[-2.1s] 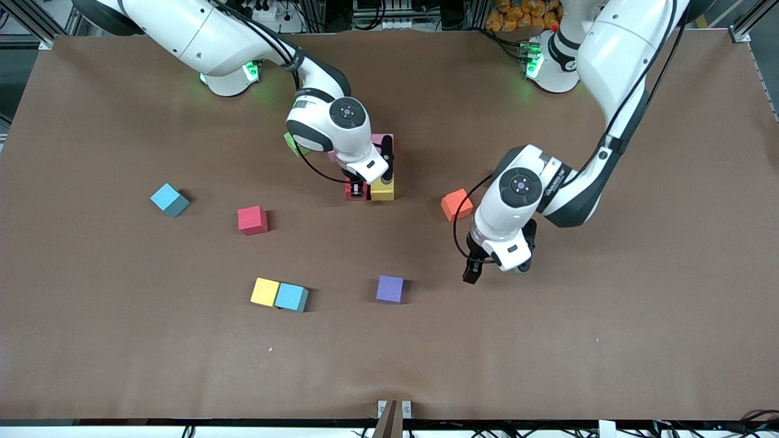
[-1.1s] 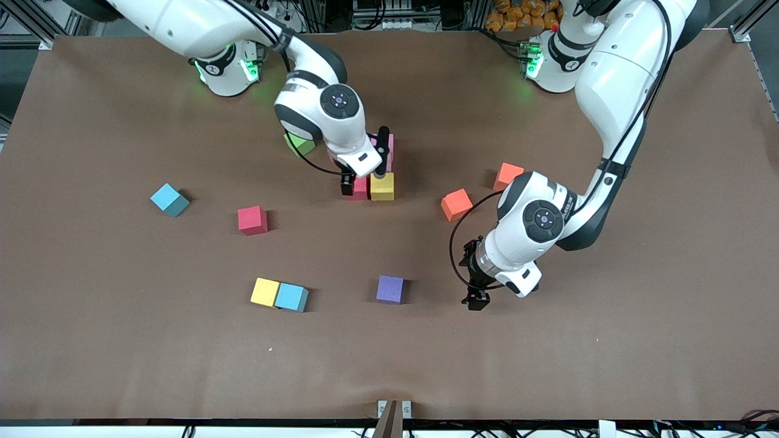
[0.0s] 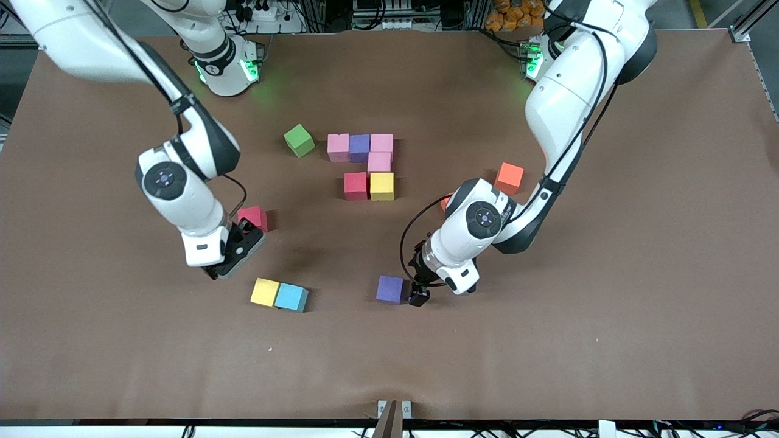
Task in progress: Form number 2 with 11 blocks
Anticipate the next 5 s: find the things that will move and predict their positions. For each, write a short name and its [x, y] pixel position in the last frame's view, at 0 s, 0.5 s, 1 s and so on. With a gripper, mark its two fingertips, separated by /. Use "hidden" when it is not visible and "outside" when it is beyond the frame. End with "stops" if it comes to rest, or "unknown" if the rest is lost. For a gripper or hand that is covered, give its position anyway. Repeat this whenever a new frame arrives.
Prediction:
red block: [252, 220] [252, 220] [252, 220] [252, 221] [253, 221] [254, 221] [262, 222] [282, 225] [299, 213] [315, 200] [331, 187]
robot's left gripper: [408, 300]/[410, 268] [397, 297]/[401, 267] [399, 303]/[403, 272] [437, 309]/[440, 275] [474, 300]/[481, 268] [494, 273]/[505, 242] [511, 252]/[523, 222] [482, 233]/[502, 207] [463, 214]/[488, 194] [453, 206]/[479, 190] [449, 207]/[476, 193]
robot's right gripper: [228, 275]/[253, 248] [228, 268]/[255, 246] [232, 241]/[263, 226] [223, 229]/[253, 219] [226, 225]/[256, 216] [235, 222]/[264, 213] [247, 223]/[265, 217] [268, 228]/[282, 215] [307, 206]/[314, 189] [315, 198]/[319, 181] [326, 192]/[329, 175]

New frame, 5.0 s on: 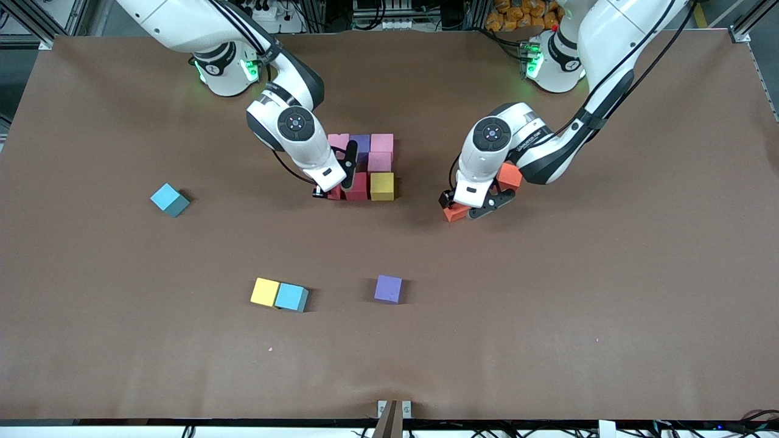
robot's right gripper: [326, 192]/[329, 175] [329, 192]/[332, 176] [332, 191]/[334, 174] [332, 197]/[335, 169] [313, 213]/[317, 183] [272, 260]/[285, 227] [278, 297]/[291, 265] [285, 306]/[298, 275] stops

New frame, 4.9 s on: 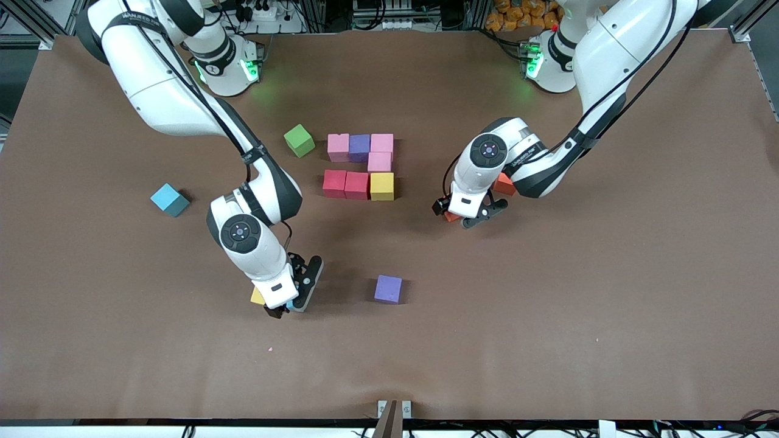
light blue block: [291, 297] [291, 297] hidden hidden hidden [323, 233] [327, 221] [330, 216] [332, 212] stops
robot's right gripper: [285, 311]/[299, 279] [285, 309]/[298, 278] [294, 303]/[302, 284] [299, 290]/[312, 274] [315, 258]/[333, 254] [311, 232]/[330, 230] [321, 216]/[340, 217] [322, 211]/[340, 213] stops

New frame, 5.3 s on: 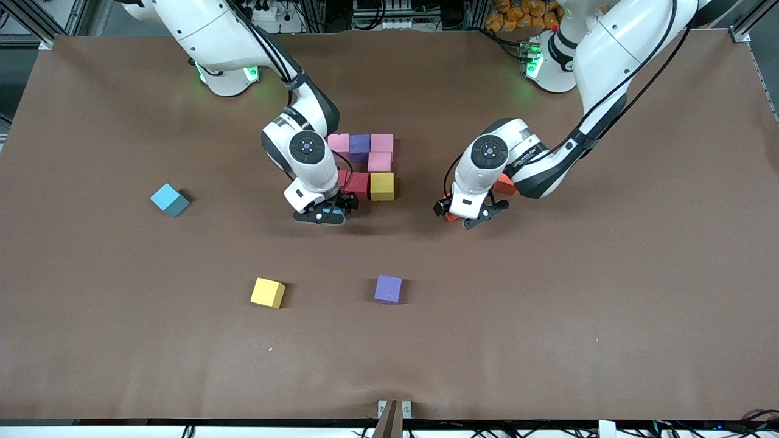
yellow block: [268, 293] [268, 293] [268, 293] [268, 293] [269, 293] [270, 293] [271, 292] [273, 292] [288, 278] [305, 262] [321, 247]
robot's right gripper: [317, 209]/[347, 211] [314, 222]/[347, 224] [267, 274]/[300, 260] [260, 299]/[282, 270] [247, 309]/[261, 276] [255, 306]/[266, 273] [260, 307]/[270, 275] [264, 303]/[271, 283] [284, 286]/[296, 269] [304, 262]/[322, 254] [310, 245]/[329, 242]

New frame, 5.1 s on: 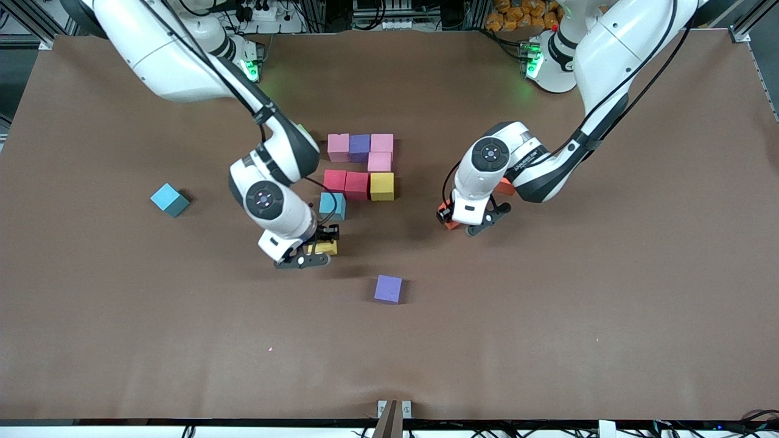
yellow block: [324, 245] [333, 234] [333, 229] stops
orange block: [453, 214] [444, 228] [430, 239] [421, 241] [409, 240] [397, 240] [383, 238] [365, 233] [357, 229] stops
robot's left gripper: [447, 221]/[462, 211] [442, 238]/[453, 222] [428, 249]/[435, 231] [421, 252]/[425, 233] [415, 251]/[416, 230] [408, 252]/[407, 232] [385, 249]/[385, 230] [367, 242]/[367, 223] [358, 237]/[359, 218] stops
robot's right gripper: [313, 241]/[331, 239] [324, 229]/[342, 230] [323, 227]/[341, 227] [321, 225]/[339, 226] [312, 225]/[343, 228] [290, 229]/[323, 231] [215, 230]/[254, 231] [118, 199]/[163, 203] [52, 158]/[99, 165] [28, 163]/[78, 165] [20, 168]/[70, 171]

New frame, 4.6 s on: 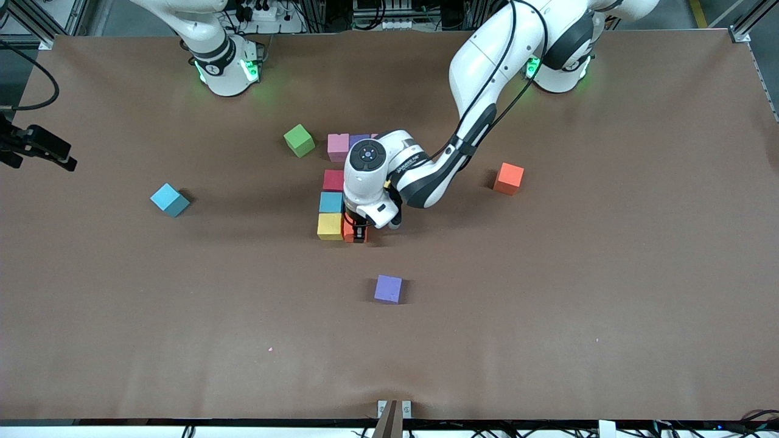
robot's left gripper: [357, 238]/[357, 220] [355, 239]/[355, 221] [355, 245]/[355, 216] [353, 242]/[354, 212] [377, 237]/[380, 207] [442, 221]/[446, 190] [504, 206]/[511, 176] [519, 201]/[528, 172] [506, 190]/[516, 163] [502, 191]/[512, 165] [504, 189]/[509, 172]
robot's right gripper: [23, 164]/[73, 167] [20, 168]/[70, 171] [20, 174]/[70, 177] [6, 174]/[57, 176] stops

